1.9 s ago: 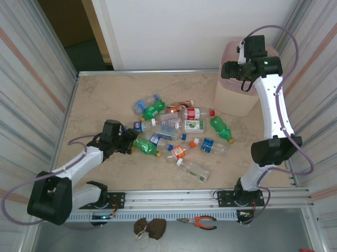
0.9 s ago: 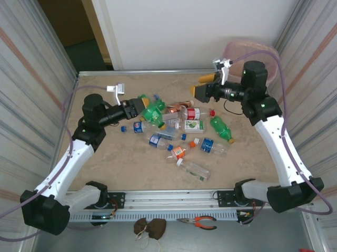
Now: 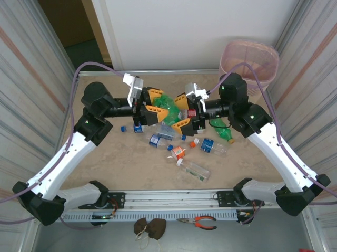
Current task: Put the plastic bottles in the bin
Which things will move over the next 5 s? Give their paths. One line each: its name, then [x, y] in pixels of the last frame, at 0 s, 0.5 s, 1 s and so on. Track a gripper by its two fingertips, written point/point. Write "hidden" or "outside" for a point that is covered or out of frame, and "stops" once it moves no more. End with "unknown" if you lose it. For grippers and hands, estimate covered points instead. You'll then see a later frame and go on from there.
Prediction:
green plastic bottle: [168, 109] [170, 107] [172, 105] [186, 87] [221, 52] [247, 50] [249, 64] hidden hidden hidden hidden
robot's left gripper: [168, 100]/[168, 112] [168, 101]/[168, 114] [166, 101]/[166, 114] [158, 99]/[161, 116] [156, 101]/[162, 114] [154, 102]/[162, 114] [151, 101]/[159, 112] [149, 103]/[158, 112] [147, 105]/[157, 113] [142, 109]/[153, 113] [127, 117]/[137, 112]
robot's right gripper: [172, 126]/[171, 107] [171, 123]/[170, 109] [171, 122]/[170, 110] [184, 96]/[187, 86] [221, 52]/[228, 49] [251, 44]/[260, 47] [243, 69]/[252, 72] [232, 81]/[240, 84] [231, 88]/[240, 91] [230, 87]/[244, 90] [236, 73]/[251, 76]

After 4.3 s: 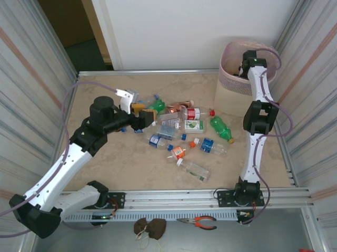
clear Pepsi bottle with blue cap: [138, 127] [138, 127] [138, 127] [138, 127] [138, 127] [138, 127] [138, 127] [136, 124] [128, 117] [130, 99] [142, 94]
robot's left gripper: [145, 107]/[156, 113] [131, 114]/[142, 111] [123, 122]/[130, 114] [120, 135]/[121, 125] [124, 133]/[124, 123] [124, 132]/[124, 124] [125, 131]/[124, 125] [122, 128]/[122, 124] [112, 117]/[113, 112] [110, 90]/[112, 86] [126, 76]/[129, 76]
robot's right gripper: [230, 89]/[242, 92] [234, 78]/[248, 81] [234, 68]/[249, 70] [231, 63]/[248, 65] [229, 64]/[245, 66] [231, 64]/[248, 65] [231, 65]/[247, 67] [232, 64]/[248, 65] [226, 68]/[242, 69] [209, 73]/[220, 71] [185, 91]/[191, 80]

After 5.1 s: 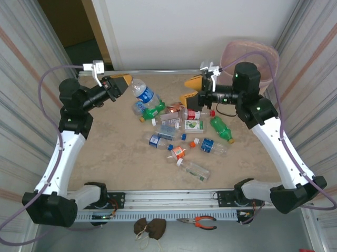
clear Pepsi bottle with blue cap: [145, 94] [157, 112] [162, 120] [162, 121] [162, 121] [192, 86] [223, 51] [242, 54] [254, 64] hidden hidden
robot's left gripper: [129, 76]/[131, 78] [147, 96]/[148, 102] [154, 103]/[154, 109] [155, 105]/[154, 112] [154, 101]/[153, 115] [142, 99]/[147, 117] [144, 99]/[149, 116] [149, 99]/[154, 114] [149, 97]/[156, 111] [150, 96]/[157, 107] [149, 98]/[157, 108]
robot's right gripper: [181, 97]/[186, 84] [168, 117]/[169, 97] [163, 127]/[161, 110] [164, 131]/[161, 117] [163, 130]/[161, 119] [171, 105]/[172, 95] [214, 52]/[222, 49] [250, 48]/[259, 49] [250, 75]/[258, 76] [244, 89]/[252, 90] [240, 87]/[254, 89]

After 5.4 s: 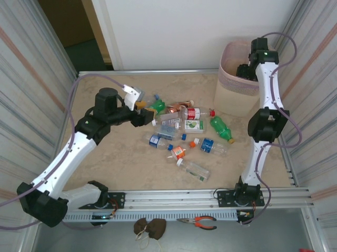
water bottle with light blue label: [145, 104] [145, 104] [145, 104] [145, 104] [146, 104] [146, 102] [146, 100] [144, 96] [148, 83] [158, 81] [166, 89]
robot's left gripper: [147, 105]/[155, 112] [139, 105]/[147, 110] [132, 101]/[140, 107] [135, 107]/[142, 113] [135, 102]/[142, 109] [135, 104]/[143, 111] [135, 106]/[142, 111] [134, 106]/[141, 110] [144, 93]/[150, 97] [161, 89]/[164, 97] [173, 100]/[171, 112]
robot's right gripper: [241, 78]/[257, 80] [240, 75]/[257, 77] [246, 66]/[264, 69] [248, 63]/[266, 67] [247, 64]/[265, 67] [245, 64]/[263, 67] [243, 66]/[260, 69] [239, 70]/[256, 73] [219, 72]/[233, 71] [197, 80]/[208, 68] [183, 96]/[189, 72]

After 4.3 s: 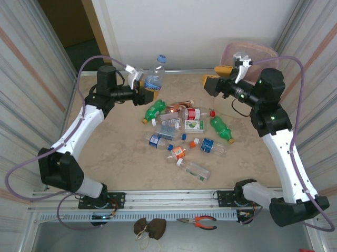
water bottle with light blue label: [154, 78] [163, 86] [171, 93] [174, 97] [175, 97] [194, 72] [229, 48] [247, 51] hidden hidden hidden
robot's left gripper: [153, 88]/[158, 94] [170, 97]/[170, 108] [177, 101]/[174, 115] [178, 103]/[175, 116] [178, 99]/[174, 117] [168, 96]/[169, 115] [164, 100]/[166, 118] [160, 102]/[163, 121] [160, 103]/[163, 121] [160, 102]/[164, 119] [160, 101]/[164, 118]
robot's right gripper: [204, 76]/[216, 69] [189, 87]/[198, 70] [173, 107]/[177, 79] [170, 105]/[173, 86] [170, 102]/[173, 87] [182, 81]/[190, 67] [226, 42]/[236, 41] [245, 45]/[254, 48] [237, 66]/[246, 70] [230, 82]/[238, 86] [226, 85]/[239, 90]

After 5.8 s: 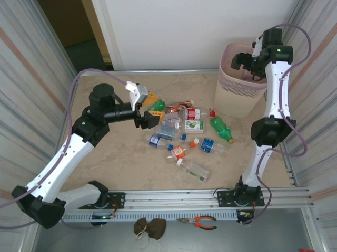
green plastic bottle: [154, 111] [154, 111] [154, 111] [154, 110] [155, 110] [154, 111] [153, 101] [151, 85] [154, 73] [162, 76] [168, 81]
robot's left gripper: [158, 100]/[164, 115] [156, 101]/[165, 111] [148, 109]/[156, 115] [142, 115]/[148, 119] [143, 119]/[148, 123] [143, 121]/[148, 124] [140, 120]/[144, 123] [143, 102]/[148, 105] [152, 87]/[155, 91] [167, 95]/[168, 101] [174, 99]/[174, 106]
robot's right gripper: [234, 67]/[252, 72] [238, 64]/[257, 68] [242, 70]/[262, 74] [243, 72]/[264, 76] [243, 72]/[264, 75] [242, 72]/[263, 75] [242, 70]/[262, 73] [236, 64]/[254, 66] [218, 64]/[231, 58] [190, 83]/[198, 65] [170, 94]/[174, 73]

